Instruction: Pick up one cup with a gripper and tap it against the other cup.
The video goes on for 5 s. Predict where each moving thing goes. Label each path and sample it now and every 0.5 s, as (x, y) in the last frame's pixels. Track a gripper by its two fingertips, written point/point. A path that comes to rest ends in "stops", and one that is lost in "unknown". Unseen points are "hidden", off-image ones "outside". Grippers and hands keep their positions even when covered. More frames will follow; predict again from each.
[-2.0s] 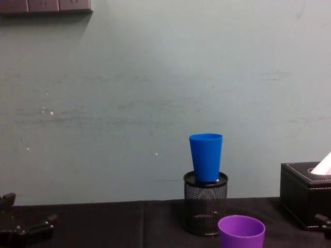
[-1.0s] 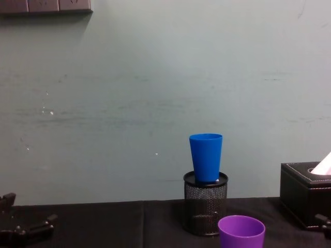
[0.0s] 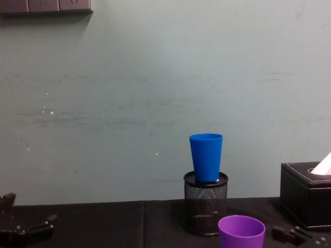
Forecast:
purple plastic cup: (241, 244) (239, 243) (238, 243) (238, 243) (236, 242) (236, 239) (236, 204) (236, 190) stops
robot's right gripper: outside/(272, 231) (228, 244)/(263, 225) (214, 242)/(249, 226) (208, 239)/(243, 223) (207, 244)/(241, 227) (212, 240)/(238, 228) (211, 197)/(237, 187) (210, 174)/(236, 165) (210, 177)/(236, 169) stops

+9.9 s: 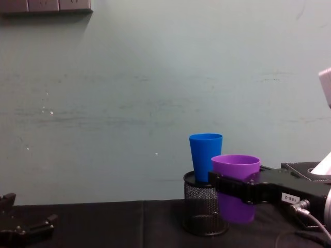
purple plastic cup: (236, 188) (236, 188) (236, 188) (236, 188) (230, 182) (221, 172) (216, 165) stops
robot's right gripper: (210, 177)/(236, 169) (210, 177)/(236, 169) (210, 177)/(236, 169) (210, 177)/(236, 169) (208, 170)/(234, 163) (197, 160)/(223, 155) (195, 155)/(221, 151) stops

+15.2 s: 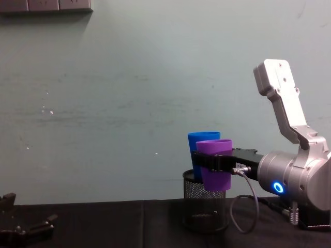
purple plastic cup: (215, 165) (215, 165) (215, 165) (230, 195) (242, 224) (242, 243) (239, 244) stops
robot's right gripper: (195, 155)/(220, 151) (195, 155)/(220, 151) (195, 155)/(220, 151) (201, 165)/(228, 159) (220, 218)/(250, 209) (216, 236)/(246, 227) (207, 234)/(247, 223) (240, 177)/(285, 167) (300, 193)/outside (298, 197)/outside unknown

